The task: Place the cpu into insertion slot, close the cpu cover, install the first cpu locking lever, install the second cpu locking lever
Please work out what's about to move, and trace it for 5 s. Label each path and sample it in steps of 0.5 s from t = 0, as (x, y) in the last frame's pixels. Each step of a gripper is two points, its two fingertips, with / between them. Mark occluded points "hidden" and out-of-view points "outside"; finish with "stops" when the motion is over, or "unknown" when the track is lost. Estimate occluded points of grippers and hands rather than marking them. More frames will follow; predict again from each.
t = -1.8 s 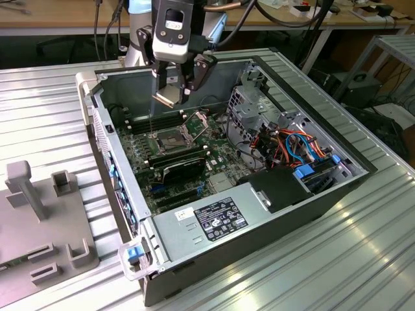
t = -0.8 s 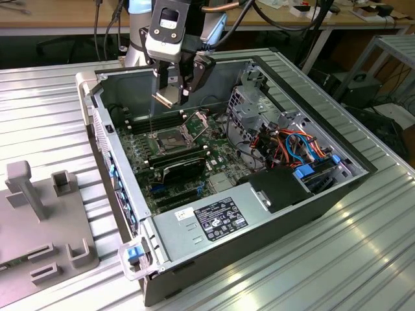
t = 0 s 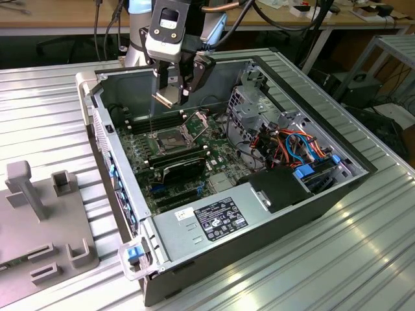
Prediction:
square silver CPU: (169, 96) (169, 96) (171, 99) (173, 103) stops
gripper: (183, 107)/(165, 95) (182, 107)/(165, 95) (183, 110)/(166, 98) (187, 113)/(171, 100) (186, 115)/(172, 102) stops

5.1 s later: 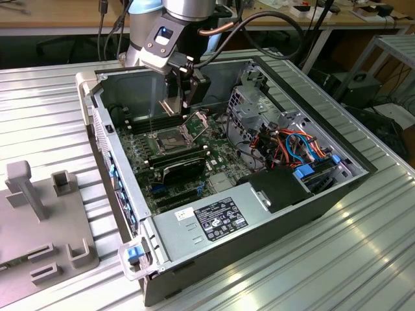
gripper: (184, 117)/(173, 103) (184, 117)/(173, 104) (185, 119)/(175, 106) (184, 121)/(175, 107) (184, 121)/(175, 107) (184, 121)/(175, 107) (184, 121)/(175, 107) (185, 123)/(177, 109) stops

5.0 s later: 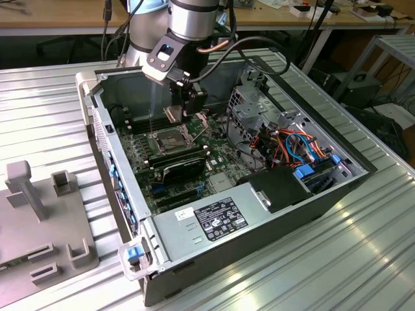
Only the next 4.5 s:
square silver CPU: (176, 113) (176, 115) (175, 117) (175, 119) (175, 119) (173, 119) (173, 119) (173, 120) (174, 122) (174, 124)
gripper: (185, 125)/(177, 111) (185, 127)/(177, 113) (184, 130)/(176, 117) (184, 131)/(176, 117) (183, 130)/(175, 117) (183, 129)/(175, 116) (183, 130)/(175, 116) (182, 130)/(174, 117) (182, 132)/(174, 119) (182, 135)/(174, 121)

